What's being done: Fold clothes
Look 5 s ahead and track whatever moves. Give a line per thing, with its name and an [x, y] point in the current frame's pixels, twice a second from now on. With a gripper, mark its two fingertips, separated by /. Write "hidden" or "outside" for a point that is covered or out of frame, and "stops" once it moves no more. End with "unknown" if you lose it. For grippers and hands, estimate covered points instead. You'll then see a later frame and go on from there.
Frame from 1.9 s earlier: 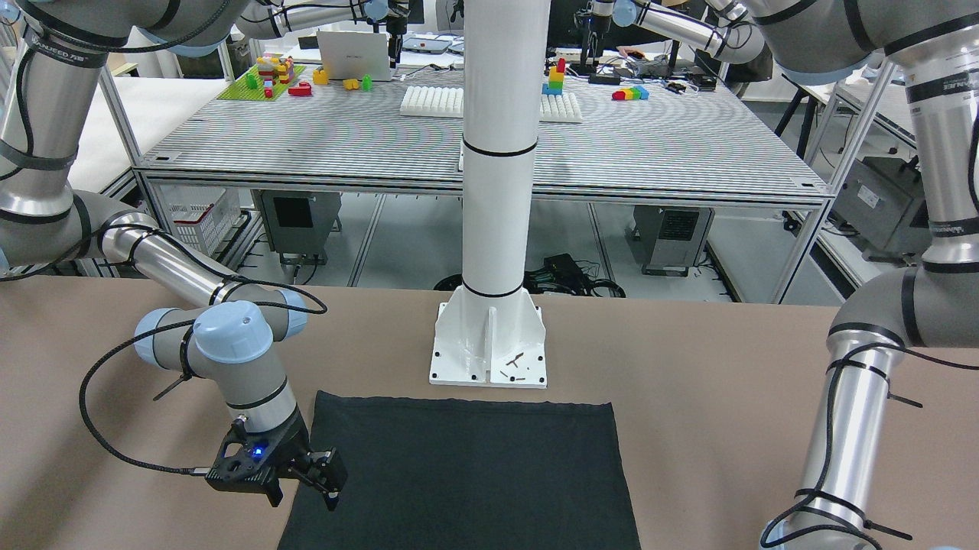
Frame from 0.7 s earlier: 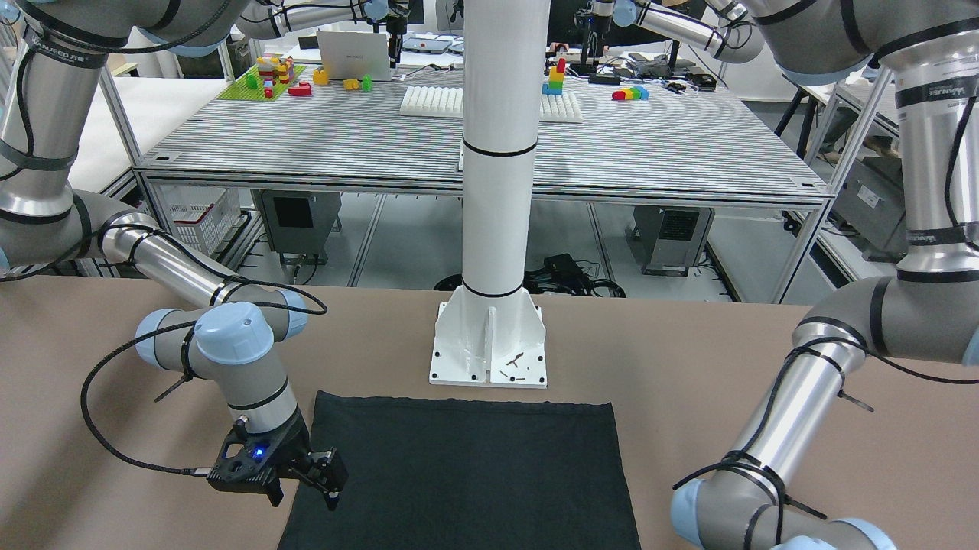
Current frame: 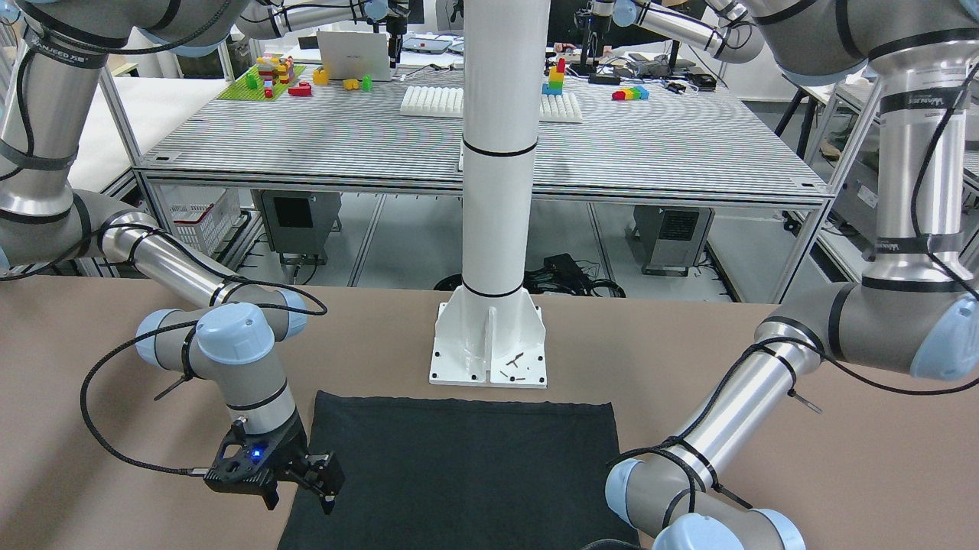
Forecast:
left gripper: [271, 507]/[327, 512] [272, 508]/[328, 513] [277, 485]/[329, 491] [286, 442]/[329, 453] [296, 421]/[329, 431] [307, 410]/[329, 418] [317, 400]/[329, 404] [323, 392]/[332, 395] [329, 384]/[335, 386] stops
right gripper: outside outside outside [554, 471]/[603, 469] [555, 469]/[603, 467] [557, 466]/[605, 463] [559, 462]/[606, 459] [572, 444]/[611, 442] [585, 426]/[616, 425] [596, 410]/[620, 410] [603, 406]/[623, 405]

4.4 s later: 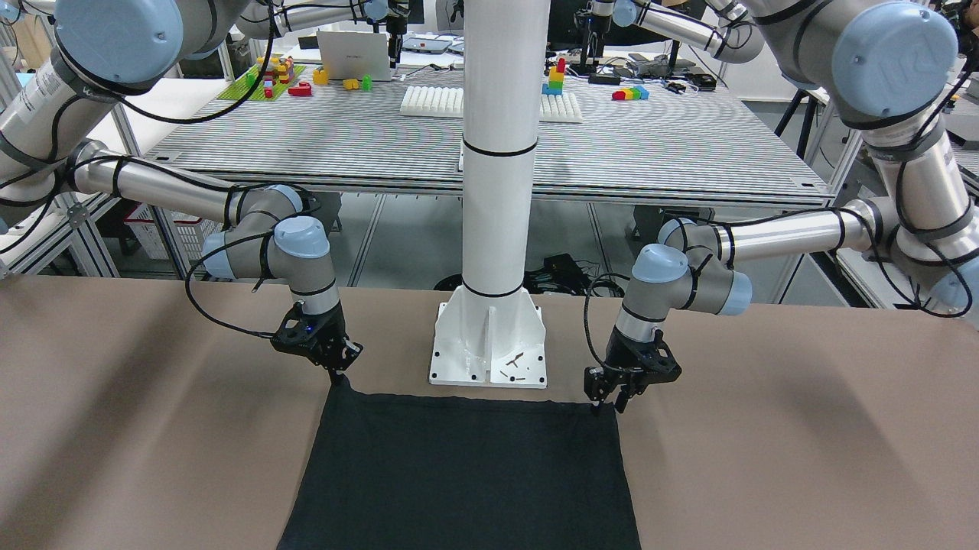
black garment: [462, 478] [462, 478] [462, 478] [462, 478] [462, 476] [462, 472] [462, 470] [458, 501] [453, 529] [443, 540] [422, 545]
left gripper: [333, 377]/[338, 379] [332, 377]/[337, 379] [331, 378]/[336, 379] [329, 379]/[334, 380] [331, 377]/[335, 378] [334, 374]/[338, 376] [335, 375]/[340, 377] [299, 469]/[305, 470] [268, 548]/[275, 548] outside outside
right gripper: [595, 411]/[620, 411] [601, 407]/[623, 406] [606, 404]/[621, 403] [608, 404]/[615, 403] [607, 396]/[611, 396] [603, 384]/[608, 384] [600, 377]/[605, 377] [620, 470]/[627, 470] [636, 548]/[646, 548] outside outside

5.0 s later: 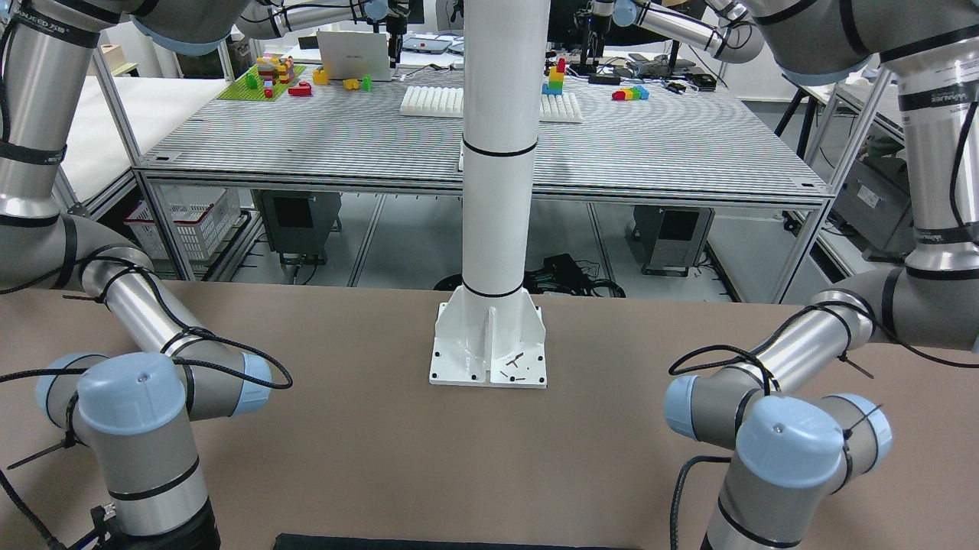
black garment: [422, 545] [357, 546] [314, 547] hidden hidden hidden hidden hidden hidden hidden hidden

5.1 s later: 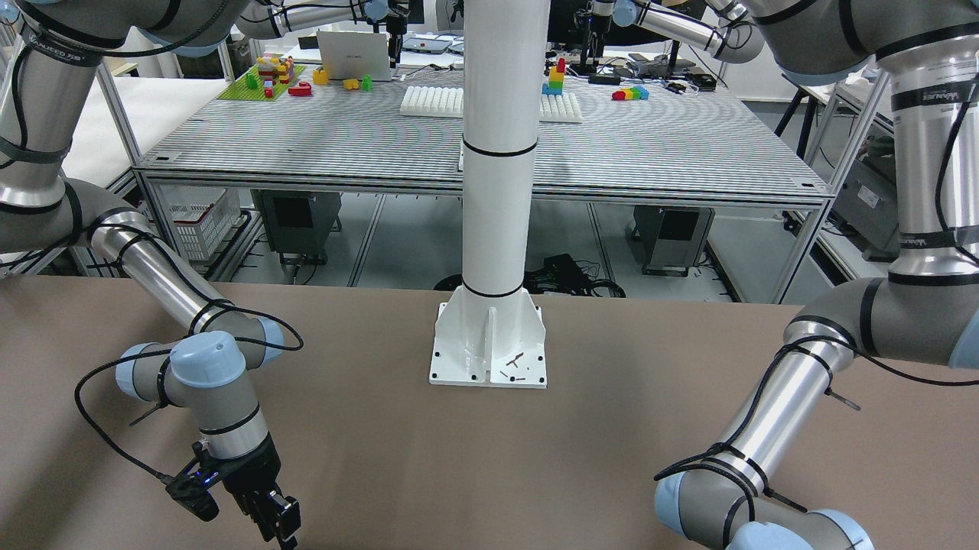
black garment: hidden hidden hidden hidden [364, 525] [377, 501] [380, 482] stops
left gripper: [284, 548]/[294, 545] [282, 548]/[289, 548] [280, 537]/[286, 537] [277, 514]/[283, 513] [288, 466]/[294, 464] [329, 391]/[335, 387] [385, 323]/[389, 318] [395, 332]/[399, 325] [394, 359]/[398, 350] [392, 386]/[398, 376] [389, 398]/[395, 387]

